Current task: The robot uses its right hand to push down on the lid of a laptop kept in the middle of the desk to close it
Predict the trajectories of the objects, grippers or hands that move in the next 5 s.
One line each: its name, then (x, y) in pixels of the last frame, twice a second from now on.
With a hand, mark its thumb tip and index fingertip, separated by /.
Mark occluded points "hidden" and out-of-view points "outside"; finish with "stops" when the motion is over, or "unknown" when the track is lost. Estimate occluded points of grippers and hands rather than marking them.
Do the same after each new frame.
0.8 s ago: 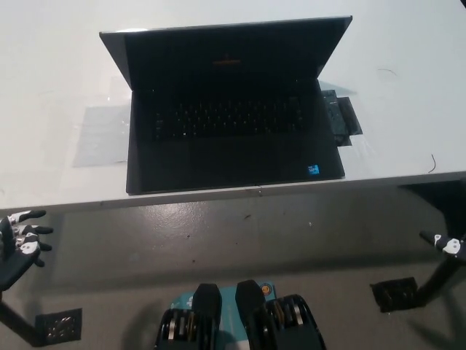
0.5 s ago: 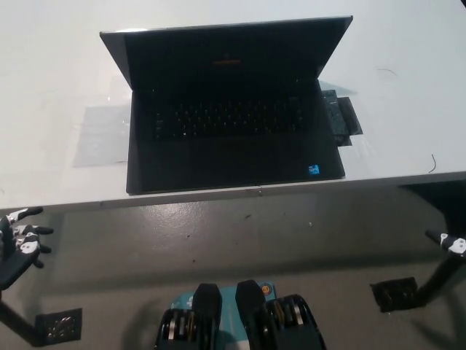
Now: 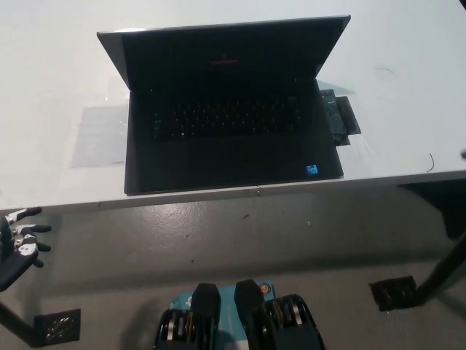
grey Dell laptop: (229, 104) (229, 104) (229, 104) (229, 104) (229, 104) (229, 105) (232, 118) (231, 133) stops
left robot hand: (32, 238)/(41, 209) (34, 239)/(42, 210) (36, 239)/(43, 209) (38, 234)/(44, 204) (38, 231)/(46, 201) (39, 229)/(47, 200) (39, 226)/(48, 197) (39, 223)/(48, 193) (39, 216)/(47, 186) (38, 206)/(48, 176) (37, 205)/(47, 176)
right robot hand: (462, 154)/(465, 109) (388, 62)/(437, 31) (305, 18)/(352, 0) (248, 34)/(274, 0) (238, 63)/(247, 0) (243, 87)/(237, 2) (249, 109)/(247, 19) (270, 146)/(287, 64) (277, 165)/(304, 101) (276, 170)/(310, 116) (305, 158)/(343, 96)

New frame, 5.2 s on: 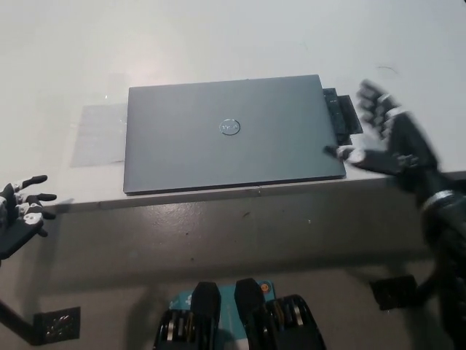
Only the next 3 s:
left robot hand: (36, 207)/(47, 177) (36, 209)/(45, 179) (36, 209)/(46, 180) (37, 210)/(48, 182) (37, 212)/(49, 186) (38, 215)/(51, 190) (39, 218)/(53, 195)
right robot hand: (324, 149)/(363, 82) (397, 169)/(445, 91) (422, 225)/(465, 172) (425, 236)/(465, 191) (424, 234)/(465, 190) stops

